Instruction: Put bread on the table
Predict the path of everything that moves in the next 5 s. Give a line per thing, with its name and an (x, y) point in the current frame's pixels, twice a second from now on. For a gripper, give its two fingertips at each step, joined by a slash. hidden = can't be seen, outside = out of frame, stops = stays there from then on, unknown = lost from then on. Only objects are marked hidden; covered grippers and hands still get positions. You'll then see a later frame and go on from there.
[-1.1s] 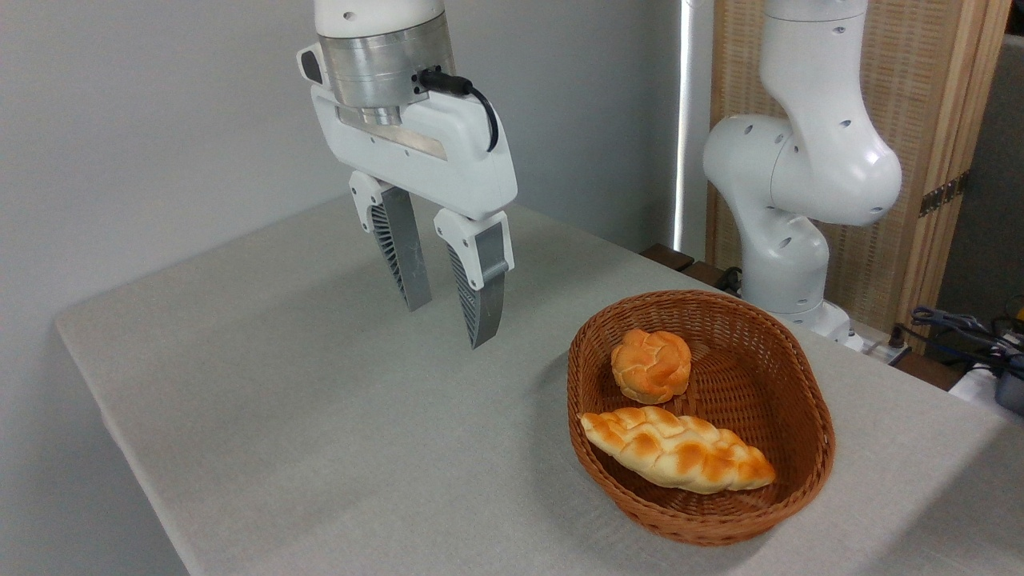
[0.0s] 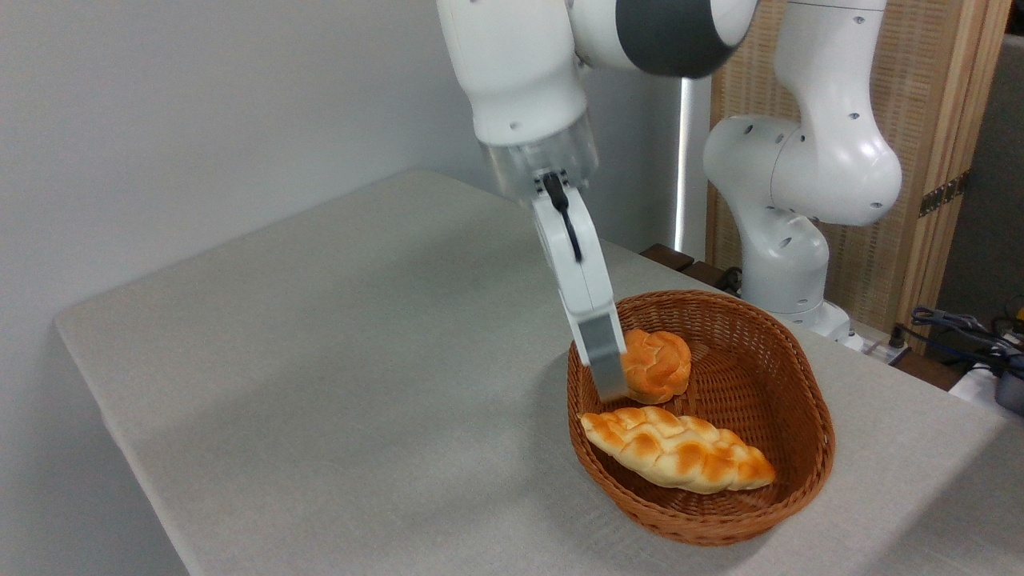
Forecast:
long braided bread: (677, 450) (677, 450) (678, 450) (647, 441) (565, 419) (483, 397) (425, 422) (406, 453) (394, 485) (387, 502) (387, 502)
robot gripper: (610, 358)/(614, 398) (627, 392)/(628, 442) (638, 417)/(637, 465) (610, 413)/(608, 448) (535, 389)/(531, 418) (460, 365)/(455, 389) (408, 393)/(401, 417) (394, 425)/(386, 453) (387, 424)/(389, 467) (381, 383)/(403, 433) (378, 322)/(422, 367)

